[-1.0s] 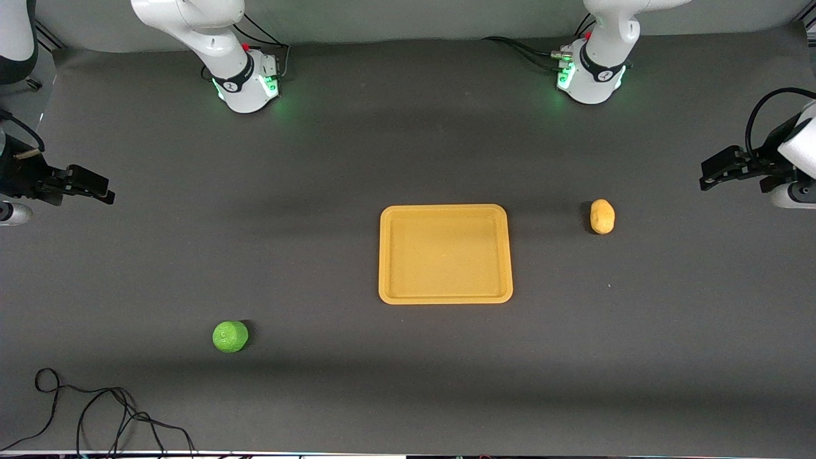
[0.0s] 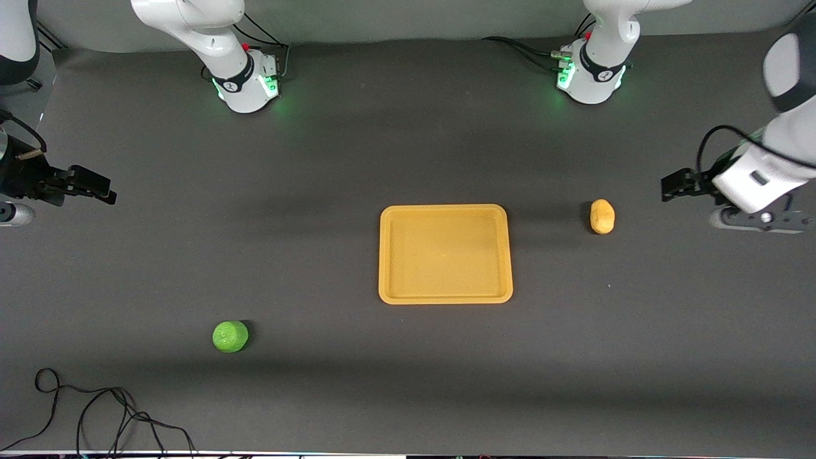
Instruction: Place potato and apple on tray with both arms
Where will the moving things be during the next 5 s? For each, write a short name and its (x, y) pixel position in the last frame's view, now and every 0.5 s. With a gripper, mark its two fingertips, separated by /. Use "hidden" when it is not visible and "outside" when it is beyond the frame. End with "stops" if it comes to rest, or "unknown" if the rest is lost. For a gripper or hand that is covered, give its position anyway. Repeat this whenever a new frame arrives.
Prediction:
yellow potato: (602, 217) (602, 217) (602, 217) (601, 221) (579, 226) hidden hidden (488, 249) stops
green apple: (229, 337) (229, 337) (229, 337) (229, 337) (229, 337) (229, 337) (229, 337) (191, 324) (147, 258) (224, 233) hidden
robot's left gripper: (663, 197)/(712, 200) (605, 213)/(643, 214) (582, 213)/(614, 216) (589, 217)/(610, 219) (526, 228)/(549, 227) (478, 243)/(499, 239) (477, 247)/(503, 242) (492, 243)/(521, 237) (581, 219)/(624, 214) (669, 190)/(719, 191) (693, 172)/(747, 175)
robot's right gripper: (65, 202)/(113, 200) (72, 210)/(119, 208) (91, 267)/(140, 261) (132, 305)/(176, 300) (188, 331)/(224, 328) (210, 341)/(244, 338) (220, 340)/(245, 338) (185, 332)/(214, 329) (137, 262)/(170, 258) (210, 236)/(242, 234) (364, 205)/(395, 210)

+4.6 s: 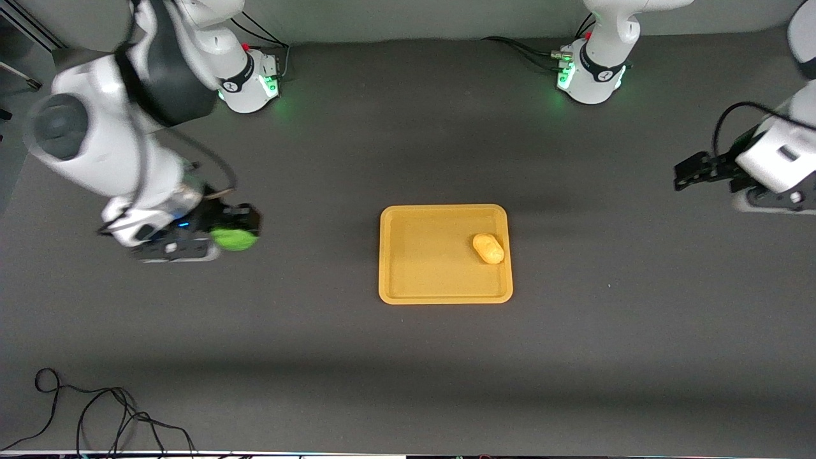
green apple: (233, 231) hidden hidden hidden hidden (435, 250) stops
robot's left gripper: (678, 186)/(730, 188) (692, 172)/(746, 175) (692, 181)/(745, 184) (689, 192)/(744, 196) (686, 193)/(740, 198) (684, 192)/(738, 197) (685, 192)/(739, 196) (685, 191)/(739, 196) (685, 192)/(739, 196) (690, 192)/(745, 196) (665, 203)/(713, 206)
robot's right gripper: (226, 233)/(258, 232) (378, 203)/(408, 208) (426, 220)/(452, 226) (423, 246)/(448, 251) (419, 248)/(451, 255) (410, 223)/(448, 234) (325, 213)/(370, 224) (149, 211)/(198, 215) (60, 208)/(110, 208) (53, 194)/(103, 193) (64, 194)/(111, 193)

